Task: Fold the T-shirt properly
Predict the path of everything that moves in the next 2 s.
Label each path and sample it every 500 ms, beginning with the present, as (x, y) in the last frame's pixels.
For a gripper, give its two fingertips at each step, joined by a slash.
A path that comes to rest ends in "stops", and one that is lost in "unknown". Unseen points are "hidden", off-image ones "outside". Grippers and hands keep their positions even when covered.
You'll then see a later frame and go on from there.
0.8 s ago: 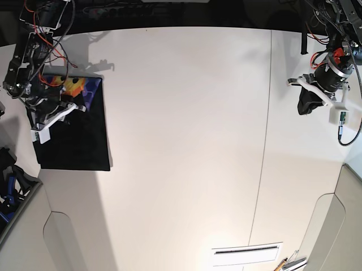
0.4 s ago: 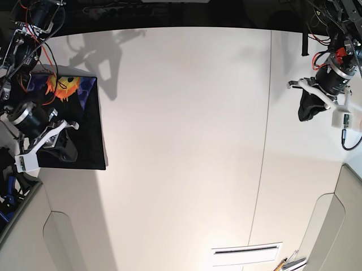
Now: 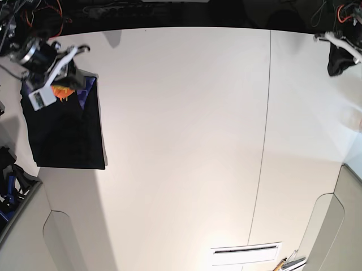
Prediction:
robot's left gripper: (326, 77)/(325, 77) outside outside (231, 2)/(231, 2) (234, 20)/(234, 20)
robot's right gripper: (81, 92)/(81, 92) outside outside (109, 5)/(108, 5) (133, 24)/(133, 24)

